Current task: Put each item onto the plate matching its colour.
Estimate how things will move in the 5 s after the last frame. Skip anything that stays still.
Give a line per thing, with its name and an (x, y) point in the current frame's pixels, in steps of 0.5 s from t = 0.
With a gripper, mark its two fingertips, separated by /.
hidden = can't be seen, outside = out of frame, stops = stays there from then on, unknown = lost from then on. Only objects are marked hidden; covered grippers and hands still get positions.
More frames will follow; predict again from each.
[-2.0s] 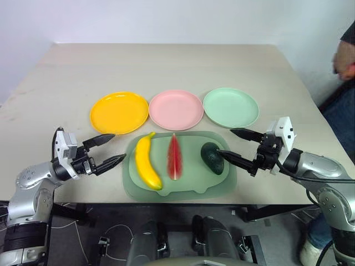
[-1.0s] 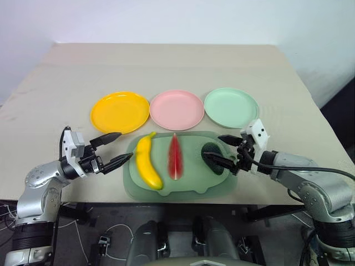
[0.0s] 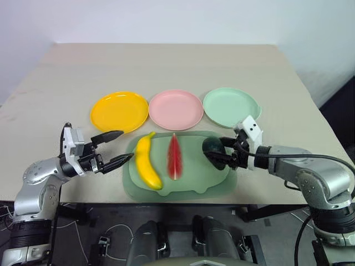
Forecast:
dark green avocado: (214, 153) (222, 112) (225, 110) stops
red watermelon slice: (175, 158) (174, 158) (170, 158) (171, 158) (171, 158) (171, 157) (170, 159) (169, 159) (170, 158) (170, 134) (167, 102)
left gripper: (124, 132)/(134, 154) (130, 129)/(140, 151) (127, 131)/(138, 153) (125, 131)/(138, 153) (128, 128)/(140, 150) (131, 129)/(141, 152) (133, 129)/(141, 151) (133, 129)/(142, 151) (132, 129)/(142, 151) (131, 130)/(141, 150) (128, 131)/(140, 151)
right gripper: (217, 140)/(203, 153) (225, 103)/(211, 112) (226, 100)/(214, 110) (227, 96)/(212, 110) (196, 122)/(184, 131) (169, 143)/(162, 149) (171, 157)/(165, 163) (173, 157)/(164, 165) (173, 157)/(165, 164) (173, 133)/(165, 139) (171, 101)/(161, 107)

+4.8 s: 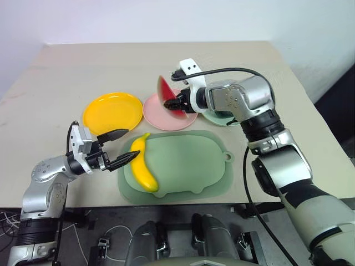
red watermelon slice: (170, 100) (163, 105) (160, 110) (160, 112) (163, 112) (166, 111) (168, 111) stops
yellow banana: (141, 163) (138, 165) (137, 165) (137, 165) (139, 164) (142, 164) (143, 163) (146, 163) (140, 153) (114, 118) (111, 106)
left gripper: (129, 130)/(140, 151) (126, 131)/(139, 152) (124, 130)/(137, 151) (121, 130)/(135, 149) (119, 132)/(136, 149) (124, 136)/(144, 150) (129, 144)/(148, 154) (139, 150)/(154, 158) (136, 142)/(147, 148) (110, 109)/(120, 111) (104, 99)/(115, 100)
right gripper: (172, 99)/(164, 105) (168, 104)/(157, 111) (171, 100)/(158, 110) (186, 95)/(171, 110) (198, 104)/(185, 125) (197, 117)/(187, 141) (198, 121)/(188, 146) (198, 123)/(188, 147) (199, 125)/(188, 149) (197, 124)/(186, 147) (197, 122)/(185, 145)

